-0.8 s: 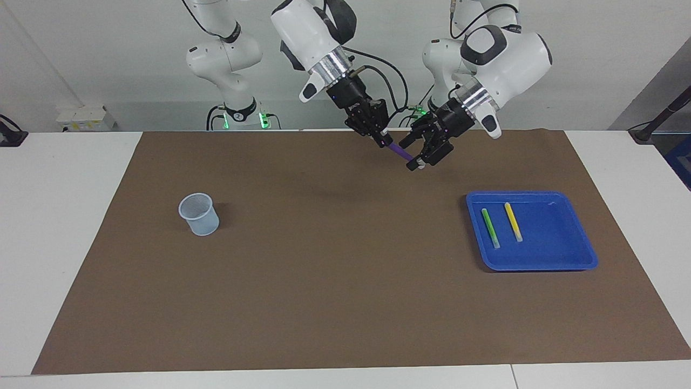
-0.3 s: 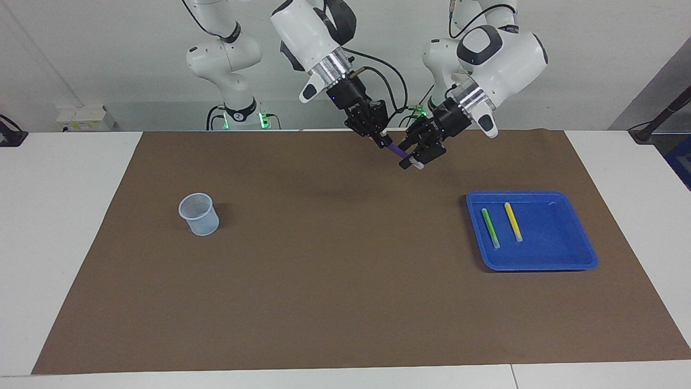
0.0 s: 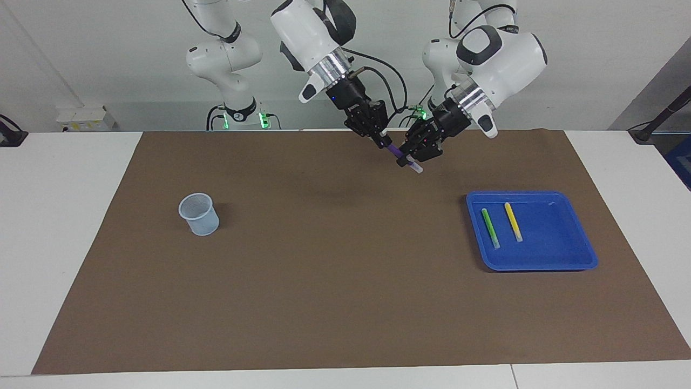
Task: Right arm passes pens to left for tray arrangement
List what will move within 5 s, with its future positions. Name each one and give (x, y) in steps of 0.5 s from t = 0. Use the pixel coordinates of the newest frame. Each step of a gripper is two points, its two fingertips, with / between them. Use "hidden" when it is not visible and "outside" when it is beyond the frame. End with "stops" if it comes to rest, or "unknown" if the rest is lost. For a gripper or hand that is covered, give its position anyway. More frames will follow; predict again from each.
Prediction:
purple pen: (403, 157) (402, 157) (404, 156) (424, 153) (460, 154) (501, 168) (531, 184) (537, 203) (538, 218) (540, 224) (540, 224)
robot's left gripper: (400, 165)/(397, 157) (397, 162)/(396, 158) (397, 160)/(396, 156) (420, 156)/(421, 154) (458, 153)/(462, 152) (507, 162)/(512, 162) (527, 183)/(533, 183) (534, 203)/(539, 203) (533, 221)/(538, 221) (533, 223)/(545, 223) (531, 223)/(560, 221)
robot's right gripper: (385, 147)/(390, 145) (384, 147)/(389, 146) (380, 148)/(391, 144) (347, 158)/(375, 150) (296, 163)/(328, 152) (230, 169)/(263, 158) (200, 155)/(236, 144) (199, 159)/(235, 147) (177, 163)/(216, 153) (157, 156)/(199, 147) (156, 157)/(197, 149)

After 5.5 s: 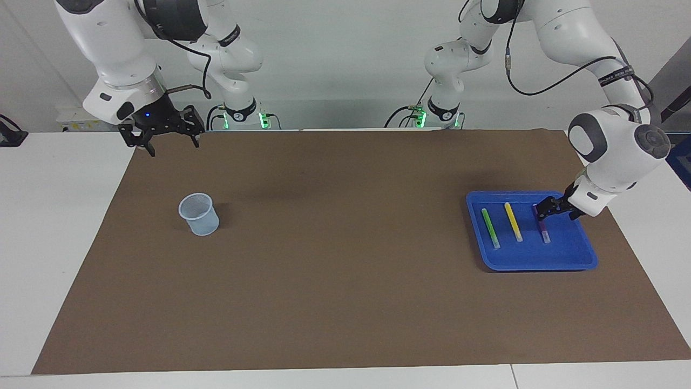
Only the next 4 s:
robot's left gripper: (542, 218)/(572, 217) (548, 206)/(581, 204) (534, 193)/(568, 189) (524, 166)/(562, 163) (512, 162)/(548, 159) (514, 149)/(547, 147) (511, 142)/(544, 140) (516, 142)/(550, 139) (518, 141)/(553, 138)

